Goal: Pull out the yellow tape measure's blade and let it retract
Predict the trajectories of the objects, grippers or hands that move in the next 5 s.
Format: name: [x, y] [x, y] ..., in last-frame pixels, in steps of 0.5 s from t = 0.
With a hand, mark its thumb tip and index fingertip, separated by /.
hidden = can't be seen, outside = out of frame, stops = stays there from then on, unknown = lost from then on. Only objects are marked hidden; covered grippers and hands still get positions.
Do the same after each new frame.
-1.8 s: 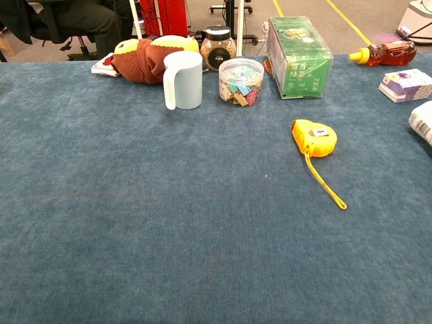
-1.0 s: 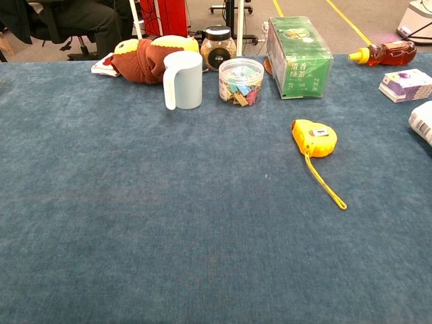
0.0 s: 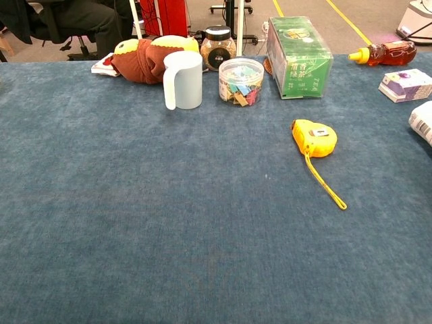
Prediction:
yellow tape measure: [315, 138] [315, 138] [315, 138] [315, 138] [315, 138] [317, 138] [328, 139] [335, 139] stops
right robot hand: outside [365, 126]/[352, 88] [333, 128]/[320, 93] [305, 132]/[295, 100] [297, 135]/[289, 103] [301, 140]/[293, 111] [322, 145]/[309, 114] [343, 151]/[324, 120] [344, 151]/[326, 122] stops

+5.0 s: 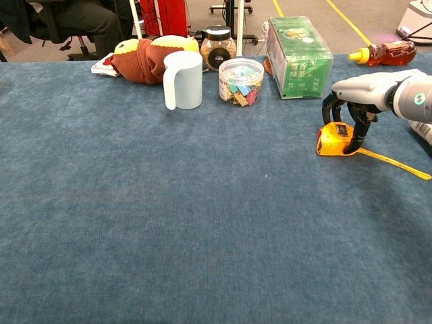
yellow tape measure: [337, 140] [334, 140] [324, 138] [313, 134] [293, 120] [280, 109] [274, 106] [270, 101] [271, 97] [270, 93] [265, 91]
left robot hand: outside outside outside [31, 97]/[38, 65] [111, 96]/[119, 67] [157, 101]/[158, 75] [196, 93]/[178, 79] [220, 86]/[195, 80] [217, 92]/[203, 81] [212, 100]/[206, 81] [217, 102]/[208, 81]
right robot hand: [345, 151]/[327, 124] [342, 152]/[324, 122] [332, 151]/[314, 119] [321, 149]/[302, 114] [302, 137]/[285, 99] [288, 126]/[274, 87] [281, 122]/[270, 85] [276, 117]/[267, 80] [276, 112]/[268, 75] [274, 108]/[267, 71] [269, 106]/[264, 69]

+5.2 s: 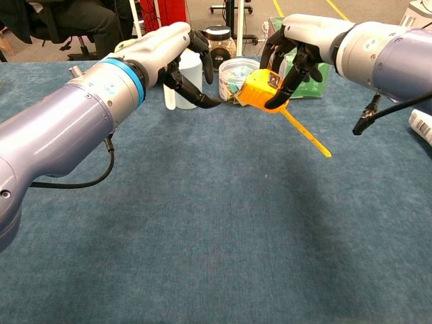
yellow tape measure: [263, 91] [258, 94] [256, 95] [257, 96] [259, 95] [263, 93] [265, 92] [268, 91] [278, 90] [287, 93] [298, 97]
left robot hand: [219, 103]/[210, 82] [229, 97]/[220, 76] [236, 101]/[227, 80] [242, 99]/[231, 80] [246, 98]/[234, 80] [244, 94]/[235, 80] [242, 88]/[236, 81] [236, 82]/[235, 77] [223, 80]/[222, 73] [200, 80]/[198, 72] [167, 80]/[166, 72]
right robot hand: [267, 105]/[263, 69] [263, 109]/[258, 72] [259, 110]/[254, 74] [259, 111]/[254, 74] [261, 109]/[257, 72] [265, 108]/[260, 71] [268, 106]/[263, 70] [271, 105]/[267, 68] [282, 105]/[275, 68] [292, 108]/[283, 72] [304, 113]/[292, 77]

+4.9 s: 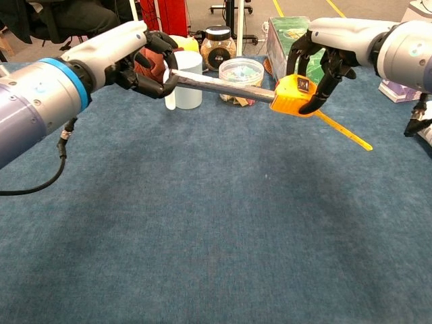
yellow tape measure: [295, 96] [308, 102] [315, 105] [321, 108] [321, 110] [311, 111] [303, 109] [302, 106] [308, 112] [318, 135] [329, 147]
left robot hand: [175, 80]/[173, 72] [134, 81]/[134, 72] [93, 87]/[94, 78] [57, 93]/[61, 84] [53, 93]/[57, 85] [105, 91]/[108, 82] [168, 99]/[168, 89] [196, 119]/[200, 74] [147, 99]/[154, 50] [85, 84]/[93, 33] [59, 85]/[68, 35]
right robot hand: [301, 111]/[290, 75] [316, 118]/[302, 82] [322, 120]/[308, 84] [329, 123]/[314, 87] [329, 126]/[313, 89] [318, 126]/[303, 90] [310, 125]/[296, 88] [310, 122]/[296, 85] [316, 128]/[301, 91] [327, 150]/[310, 116] [331, 151]/[308, 113]

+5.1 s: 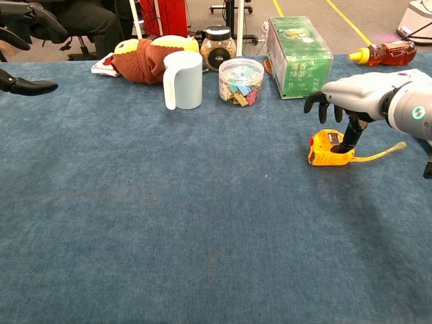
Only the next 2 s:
left robot hand: [56, 86]/[65, 36] [16, 79]/[22, 43] outside outside outside
right robot hand: [332, 150]/[306, 111] [340, 117]/[325, 93] [369, 90]/[371, 76] outside outside

